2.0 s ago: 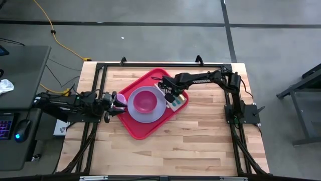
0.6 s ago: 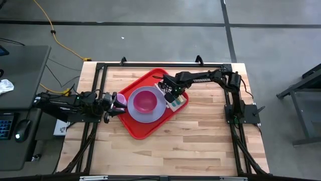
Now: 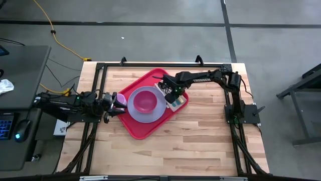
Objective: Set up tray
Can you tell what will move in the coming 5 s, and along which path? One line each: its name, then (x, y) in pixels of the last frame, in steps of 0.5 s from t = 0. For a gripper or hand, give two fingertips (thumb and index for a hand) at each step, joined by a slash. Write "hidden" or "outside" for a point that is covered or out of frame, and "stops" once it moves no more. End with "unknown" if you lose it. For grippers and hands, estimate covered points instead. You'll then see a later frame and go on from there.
robot's right gripper: (175, 97)/(176, 96) (174, 97)/(176, 96) (175, 98)/(179, 95) (175, 96)/(179, 93) (168, 93)/(172, 90) (161, 94)/(164, 90) (156, 87)/(159, 84) (155, 86)/(157, 83) (152, 81)/(154, 77) (152, 83)/(154, 79) (155, 86)/(156, 82)

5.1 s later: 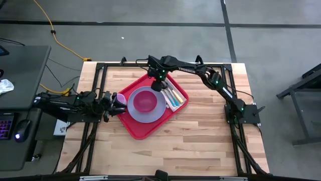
robot's right gripper: (155, 87)/(156, 83) (155, 89)/(156, 85) (155, 88)/(157, 84) (155, 85)/(157, 81) (156, 85)/(158, 80) (156, 87)/(158, 83) (155, 90)/(157, 86) (154, 90)/(156, 86) (153, 84)/(154, 80) (157, 75)/(159, 71) (166, 92)/(168, 88)

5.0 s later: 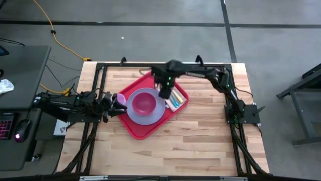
robot's left gripper: (127, 108)/(125, 113) (127, 108)/(125, 113) (127, 108)/(125, 113) (127, 108)/(125, 113) (127, 108)/(125, 113) (127, 109)/(125, 113) (127, 109)/(125, 113) (127, 109)/(125, 113) (127, 109)/(125, 113) (126, 109)/(125, 113) (119, 110)/(116, 115)
robot's right gripper: (166, 92)/(168, 88) (167, 97)/(169, 93) (166, 96)/(167, 92) (166, 97)/(168, 93) (169, 99)/(171, 95) (166, 100)/(168, 97) (163, 100)/(165, 96) (165, 95)/(167, 92) (166, 80)/(168, 76) (172, 68)/(174, 65) (180, 70)/(181, 70)

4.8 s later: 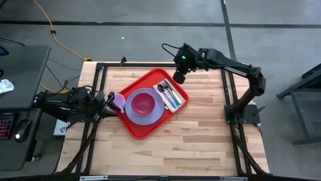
robot's left gripper: (122, 110)/(118, 115) (115, 110)/(111, 115) (113, 109)/(109, 114) (120, 108)/(117, 114) (124, 108)/(121, 113) (123, 108)/(120, 114) (123, 108)/(120, 114) (124, 109)/(122, 114) stops
robot's right gripper: (176, 69)/(177, 68) (190, 72)/(190, 72) (200, 80)/(200, 80) (205, 83)/(205, 83) (204, 83)/(204, 83) (201, 88)/(201, 88) (204, 90)/(204, 90) stops

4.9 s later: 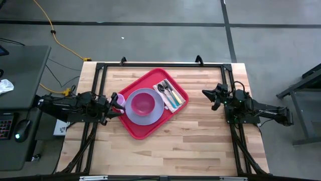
human hand: outside (8, 142)/(16, 134) (9, 138)/(17, 130) (9, 134)/(17, 125) stops

